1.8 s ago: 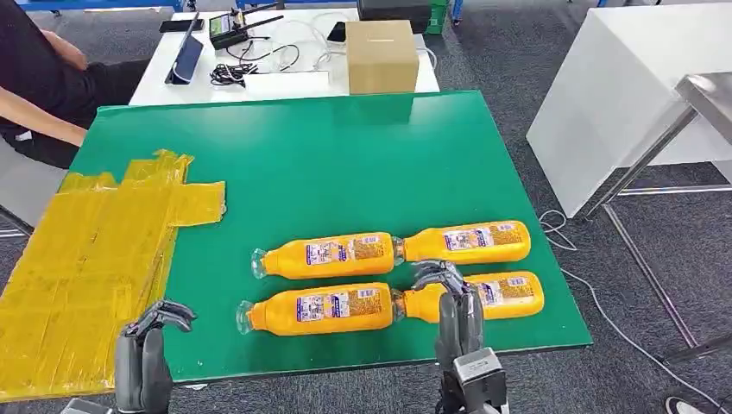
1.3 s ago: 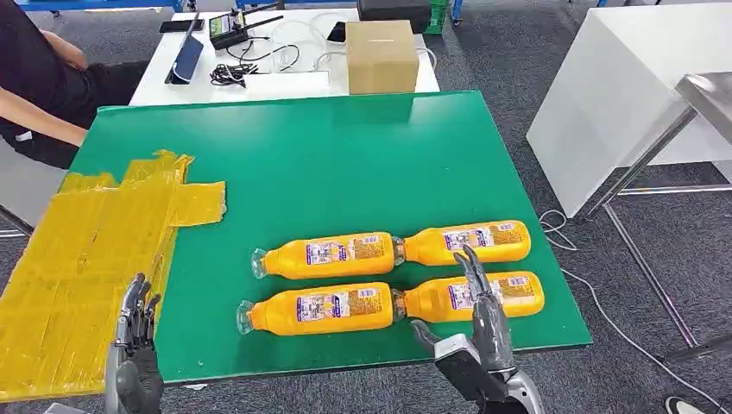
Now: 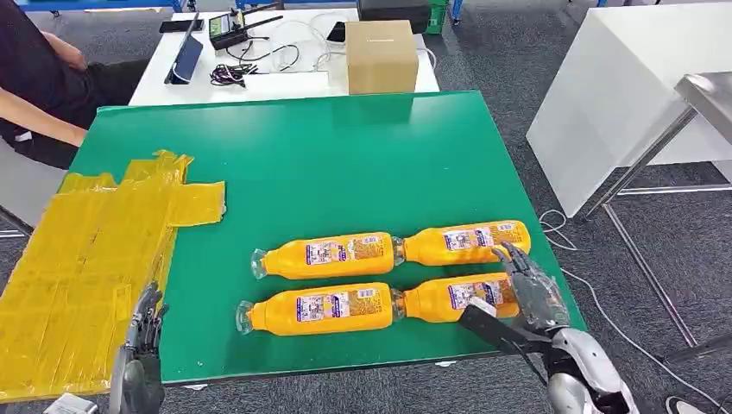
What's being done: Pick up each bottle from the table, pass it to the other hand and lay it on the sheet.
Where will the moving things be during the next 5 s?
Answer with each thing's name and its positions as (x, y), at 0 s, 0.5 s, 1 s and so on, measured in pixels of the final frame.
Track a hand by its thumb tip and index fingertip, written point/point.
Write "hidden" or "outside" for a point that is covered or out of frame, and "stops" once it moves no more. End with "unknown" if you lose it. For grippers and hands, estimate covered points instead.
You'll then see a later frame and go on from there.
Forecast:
orange detergent bottle: (472, 297) (472, 297) (483, 304) (501, 313) (475, 283) (428, 240) (318, 198) (249, 201) (214, 224) (193, 249) (178, 270)
left robot hand: (133, 364)/(153, 284) (130, 358)/(151, 281) (124, 355)/(142, 282) (126, 356)/(145, 288) (141, 360)/(138, 306) (158, 349)/(144, 305) (176, 310)/(157, 263) (183, 292)/(164, 245) (177, 291)/(165, 253) (169, 291)/(161, 245) (170, 288)/(154, 238)
right robot hand: (469, 309)/(494, 249) (450, 313)/(467, 264) (460, 320)/(480, 285) (479, 327)/(500, 294) (468, 311)/(482, 257) (422, 278)/(444, 208) (331, 240)/(341, 171) (268, 242)/(268, 173) (235, 261)/(229, 192) (218, 282)/(205, 214) (208, 303)/(198, 238)

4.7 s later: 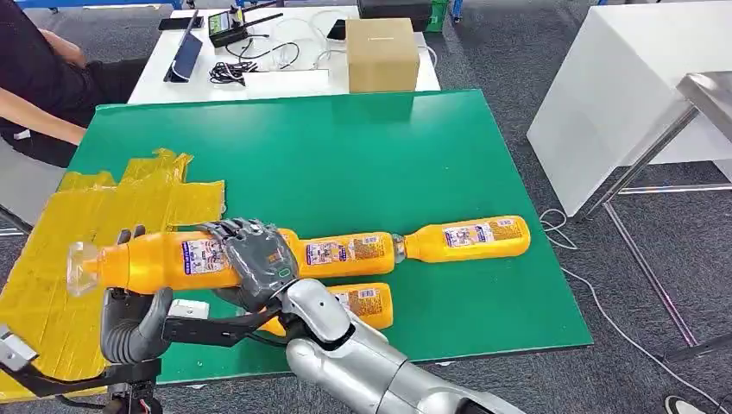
orange detergent bottle: (188, 261) (172, 274) (165, 278) (164, 279) (160, 280) (121, 278) (66, 271) (73, 288) (97, 326) (110, 333) (105, 339)
left robot hand: (166, 291)/(159, 236) (168, 287)/(148, 238) (166, 284)/(148, 241) (166, 281)/(153, 245) (169, 282)/(153, 245) (151, 277)/(117, 242) (112, 274)/(70, 232) (118, 300)/(97, 242) (145, 332)/(137, 279) (146, 345)/(137, 290) (134, 346)/(116, 289)
right robot hand: (214, 292)/(198, 225) (202, 306)/(190, 241) (194, 310)/(181, 244) (192, 311)/(180, 245) (188, 316)/(180, 242) (195, 316)/(199, 231) (213, 304)/(227, 225) (226, 313)/(235, 237) (258, 337)/(261, 257) (299, 351)/(285, 278) (318, 360)/(299, 290)

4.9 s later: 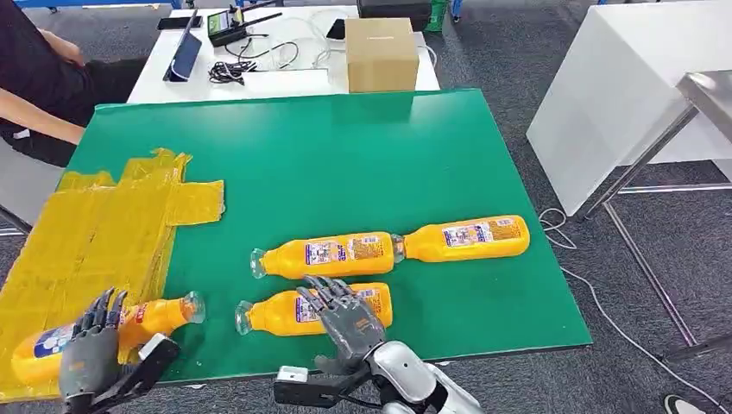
orange detergent bottle: (105, 337) (104, 345) (107, 347) (108, 348) (108, 347) (109, 333) (100, 256) (85, 139) (109, 114) (132, 89) (137, 84)
orange detergent bottle: (319, 310) (319, 310) (319, 310) (319, 310) (319, 310) (318, 311) (314, 313) (307, 303) (276, 263) (244, 223) (203, 242)
left robot hand: (137, 352)/(125, 293) (120, 322)/(81, 276) (54, 320)/(28, 268) (24, 327)/(6, 261) (19, 330)/(6, 244) (12, 329)/(3, 260) (5, 328)/(7, 265) (20, 319)/(34, 264) (100, 313)/(99, 259) (179, 308)/(164, 254) (177, 298)/(175, 257)
right robot hand: (317, 360)/(297, 289) (323, 361)/(305, 290) (327, 361)/(310, 292) (332, 356)/(313, 288) (335, 345)/(318, 281) (330, 345)/(316, 285) (323, 342)/(313, 288) (314, 331)/(309, 278) (290, 298)/(289, 236) (267, 265)/(268, 194) (235, 280)/(225, 208)
human hand on the left: outside outside (91, 128)/(97, 137) (82, 143)/(85, 150) (79, 256)/(62, 274) (88, 311)/(62, 340) (80, 249)/(71, 282) (85, 164)/(96, 189) (84, 150)/(90, 168) (84, 136)/(85, 147) (108, 97)/(116, 104)
human hand on the right: (84, 56)/(86, 66) (82, 56)/(84, 66) (82, 56)/(84, 66) (91, 56)/(96, 68) (92, 54)/(102, 68) (95, 58)/(105, 72) (94, 62)/(105, 75) (90, 60)/(99, 72) (82, 56)/(88, 68) (75, 52)/(78, 64) (74, 52)/(76, 64)

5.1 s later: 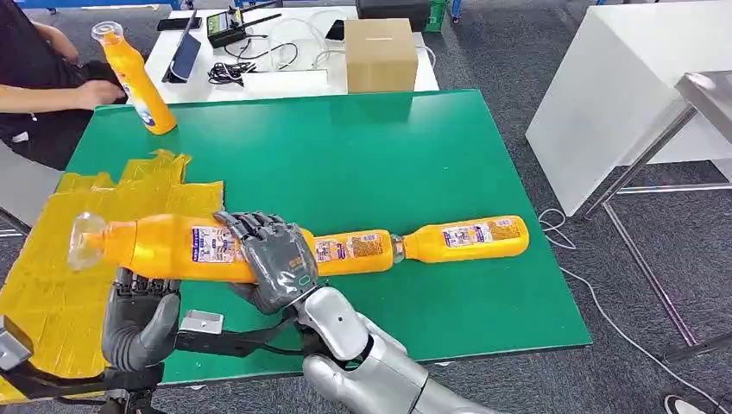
orange detergent bottle: (194, 248) (153, 282) (143, 288) (127, 286) (104, 281) (80, 276) (103, 303) (123, 306) (127, 305) (129, 304) (135, 316)
left robot hand: (173, 296)/(175, 258) (172, 294)/(166, 237) (169, 287)/(161, 247) (150, 278)/(133, 248) (140, 276)/(116, 236) (134, 276)/(103, 221) (155, 302)/(147, 253) (170, 309)/(172, 261) (177, 304)/(160, 252) (182, 297)/(142, 240) (103, 275)/(42, 239)
right robot hand: (229, 286)/(215, 214) (202, 313)/(180, 242) (190, 319)/(168, 248) (209, 321)/(207, 240) (230, 294)/(245, 216) (251, 261)/(279, 190) (254, 247)/(278, 176) (252, 251)/(273, 177) (255, 257)/(276, 183) (258, 263)/(281, 191) (275, 271)/(300, 196)
human hand on the left: (114, 88)/(124, 94) (167, 29)/(186, 17) (161, 51)/(173, 43) (158, 58)/(170, 51) (157, 59)/(170, 52) (157, 59)/(168, 54) (155, 59)/(166, 54) (160, 65)/(170, 60) (158, 63)/(168, 57) (154, 58)/(164, 51) (91, 105)/(88, 97)
human hand on the right: (74, 53)/(77, 64) outside (74, 50)/(79, 59) (74, 50)/(79, 59) (74, 50)/(79, 59) (74, 50)/(79, 59) (74, 50)/(79, 59) (84, 58)/(88, 68) (88, 59)/(92, 70) (91, 59)/(94, 71) (84, 44)/(90, 55)

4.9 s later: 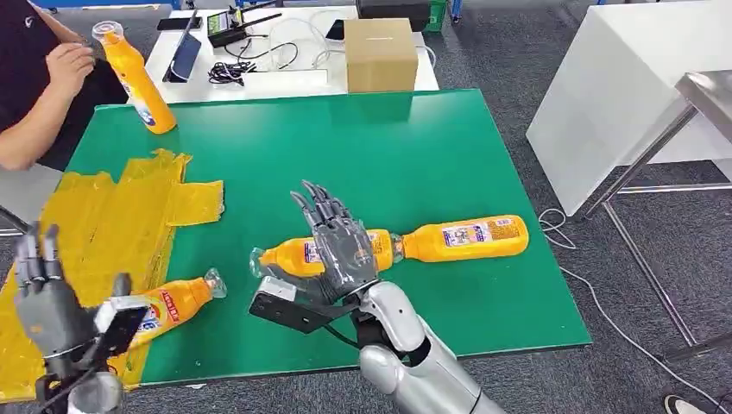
orange detergent bottle: (135, 319) (135, 304) (126, 296) (70, 203) (72, 112) (100, 82) stops
orange detergent bottle: (326, 255) (326, 255) (326, 255) (320, 257) (317, 261) (314, 258) (299, 224) (281, 180) (239, 200) (197, 226) (173, 246)
left robot hand: (124, 276)/(53, 226) (19, 273)/(0, 289) (22, 264)/(3, 210) (24, 259)/(8, 204) (17, 256)/(5, 205) (19, 253)/(10, 203) (77, 264)/(76, 220) (165, 290)/(161, 256) (186, 285)/(178, 245) (181, 279)/(182, 238) (172, 278)/(176, 238)
right robot hand: (265, 269)/(292, 192) (315, 278)/(334, 212) (326, 265)/(349, 205) (317, 282)/(327, 229) (316, 289)/(322, 241) (314, 284)/(321, 240) (308, 256)/(317, 203) (301, 222)/(312, 157) (269, 242)/(269, 174) (238, 266)/(229, 196) (220, 283)/(207, 213)
human hand on the left: (89, 65)/(93, 50) (97, 265)/(69, 286) (94, 281)/(79, 301) (69, 204)/(68, 229) (69, 133)/(88, 157) (92, 111)/(103, 128) (92, 128)/(98, 138) stops
human hand on the right: (82, 42)/(89, 53) (91, 53)/(94, 65) (91, 54)/(93, 66) (92, 54)/(93, 66) (79, 51)/(83, 61) (63, 43)/(72, 54) (58, 35)/(68, 46) stops

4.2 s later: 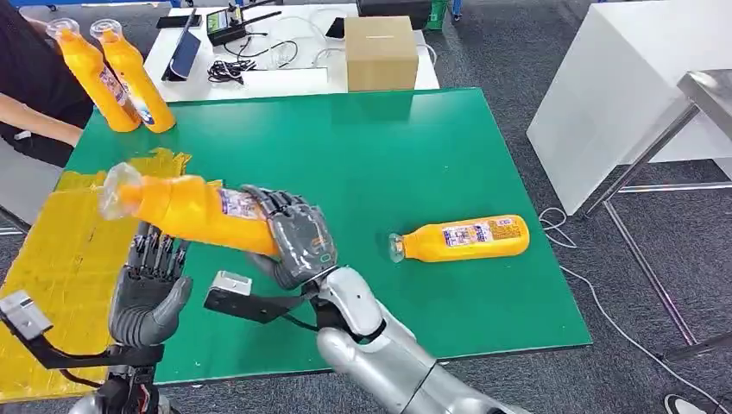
orange detergent bottle: (212, 215) (188, 234) (164, 253) (140, 272) (126, 275) (98, 273) (78, 250) (84, 255) (103, 281) (134, 260) (167, 231)
left robot hand: (186, 279)/(185, 238) (177, 279)/(179, 238) (168, 278)/(173, 239) (159, 278)/(167, 239) (149, 276)/(153, 241) (124, 270)/(109, 239) (115, 264)/(86, 212) (125, 270)/(123, 219) (142, 297)/(146, 255) (149, 300)/(151, 249) (162, 306)/(151, 250)
right robot hand: (249, 256)/(242, 186) (231, 273)/(220, 203) (213, 290)/(198, 219) (194, 306)/(176, 236) (188, 325)/(180, 239) (208, 294)/(226, 215) (250, 251)/(274, 180) (272, 233)/(291, 159) (288, 239)/(305, 159) (293, 241)/(309, 163) (296, 242)/(312, 165)

